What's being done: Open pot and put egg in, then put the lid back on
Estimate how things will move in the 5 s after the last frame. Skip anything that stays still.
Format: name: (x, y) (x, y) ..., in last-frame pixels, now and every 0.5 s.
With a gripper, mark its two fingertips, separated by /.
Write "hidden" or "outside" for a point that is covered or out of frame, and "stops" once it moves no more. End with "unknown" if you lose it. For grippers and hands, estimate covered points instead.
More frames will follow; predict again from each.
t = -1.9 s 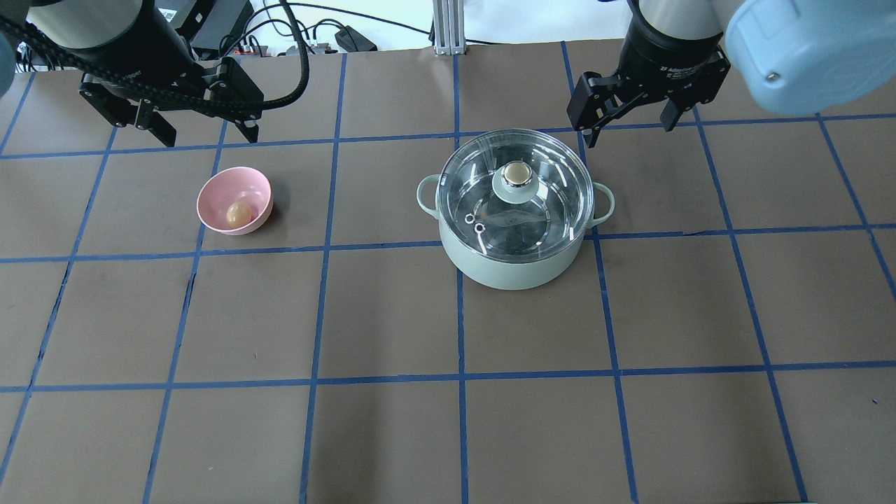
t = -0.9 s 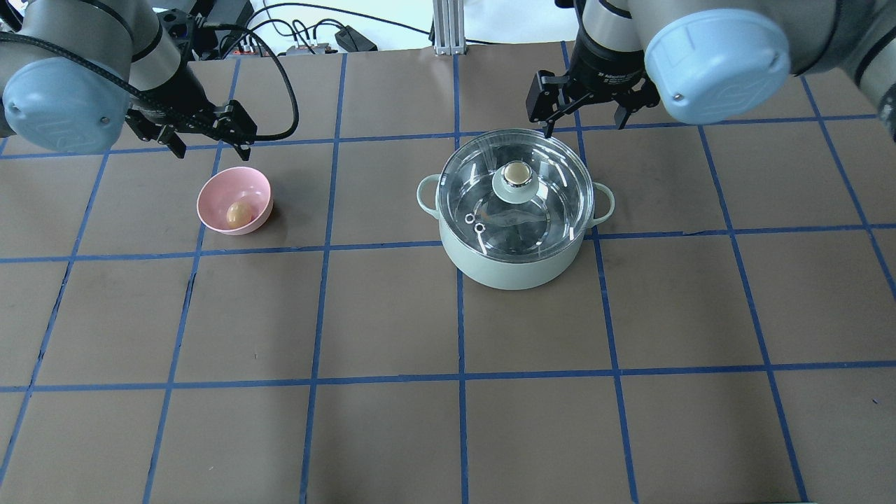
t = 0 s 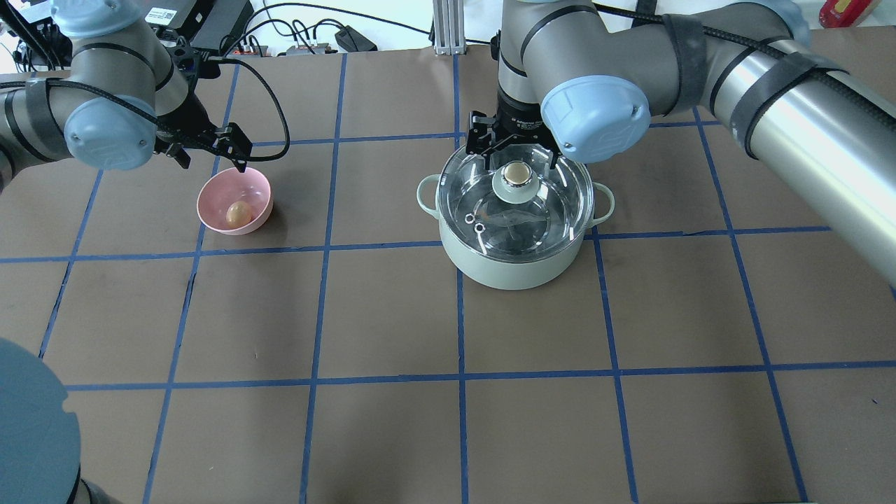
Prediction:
glass pot lid: (514, 195) (514, 195) (514, 195) (514, 195) (516, 193) (542, 183) (621, 160) (700, 137) (728, 131) stops
brown egg: (239, 214) (239, 214) (239, 214) (239, 215) (238, 218) (239, 218) (235, 217) (232, 216) (225, 204) (239, 166) (310, 156)
robot's left gripper: (191, 165)/(242, 168) (199, 179)/(248, 184) (200, 195)/(246, 199) (208, 211)/(253, 214) (213, 221)/(257, 224) (213, 218)/(257, 221) (219, 220)/(258, 223) (225, 221)/(252, 222) (220, 211)/(243, 212) (220, 173)/(246, 173) (324, 134)/(353, 131)
robot's right gripper: (490, 168)/(549, 168) (492, 186)/(548, 186) (498, 188)/(538, 189) (497, 184)/(534, 184) (500, 182)/(531, 183) (523, 167)/(555, 167) (619, 133)/(654, 129) (695, 121)/(730, 114) (717, 120)/(752, 112) stops

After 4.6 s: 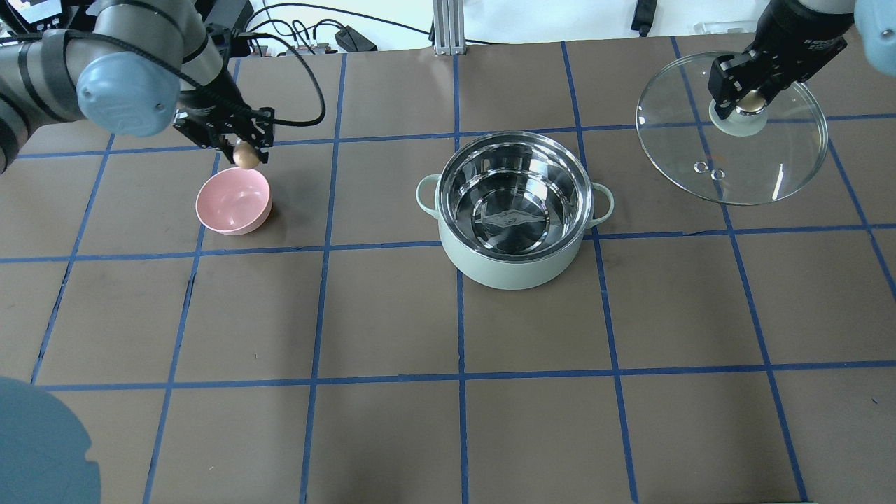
glass pot lid: (732, 129) (732, 129) (731, 130) (731, 131) (730, 133) (729, 134) (729, 136) (729, 136) (715, 135) (659, 142) (605, 158)
brown egg: (245, 154) (332, 157) (418, 159) (487, 166) (503, 187) (510, 198) (512, 204) (519, 210) (535, 208) (550, 206) (554, 205)
robot's left gripper: (236, 160)/(264, 160) (357, 132)/(386, 129) (453, 154)/(482, 150) (475, 172)/(502, 168) (490, 192)/(517, 189) (498, 204)/(524, 201) (497, 208)/(525, 205) (491, 204)/(533, 199) (475, 173)/(536, 167) (378, 122)/(441, 113) (251, 102)/(316, 91)
robot's right gripper: (720, 118)/(754, 109) (720, 120)/(754, 111) (719, 120)/(753, 111) (719, 121)/(753, 112) (719, 122)/(753, 113) (718, 124)/(752, 115) (718, 127)/(751, 117) (718, 126)/(752, 117) (715, 122)/(749, 113) (656, 127)/(690, 121) (569, 151)/(604, 147)

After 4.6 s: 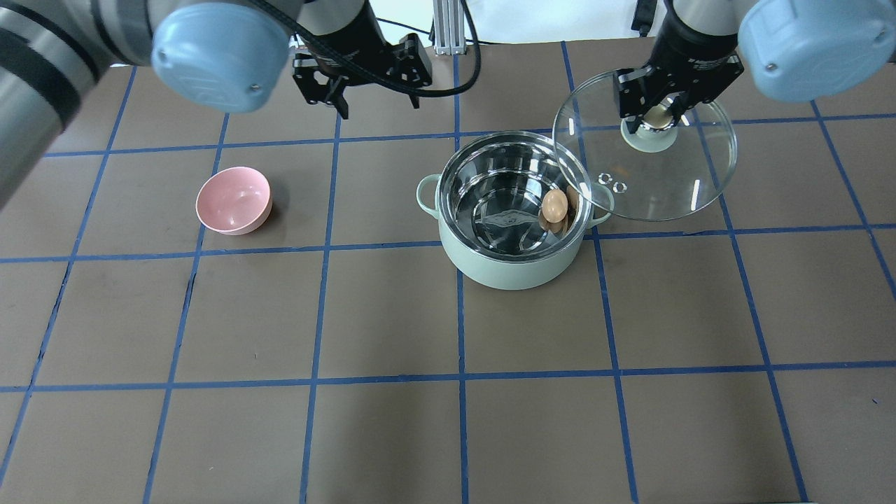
glass pot lid: (645, 144) (592, 162) (538, 180) (510, 191) stops
robot's left gripper: (344, 112)/(408, 102) (229, 100)/(295, 89) (200, 107)/(267, 96) (201, 110)/(268, 99) stops
robot's right gripper: (633, 132)/(668, 126) (551, 156)/(585, 153) (506, 172)/(538, 169) (492, 176)/(523, 173) (492, 183)/(523, 180) (494, 184)/(524, 181) (498, 183)/(528, 180) stops

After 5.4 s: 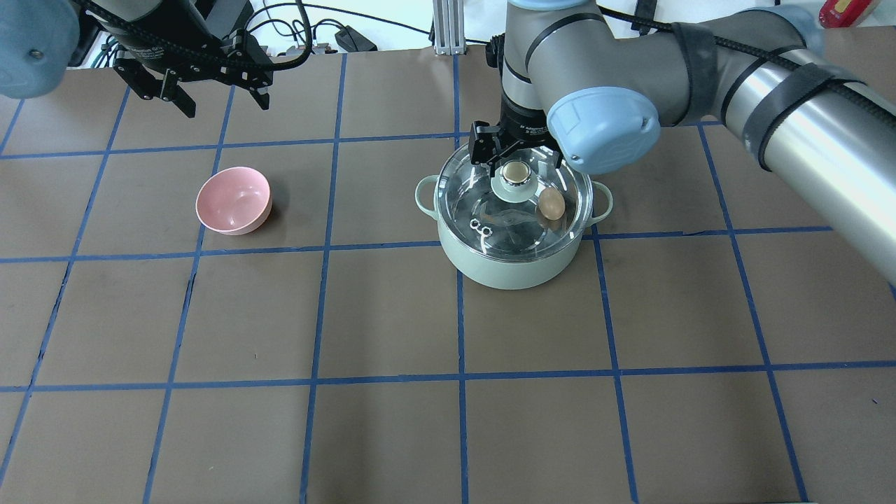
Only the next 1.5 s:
robot's right gripper: (493, 176)/(551, 169) (553, 160)/(619, 158) (623, 145)/(693, 143) (622, 143)/(693, 143)

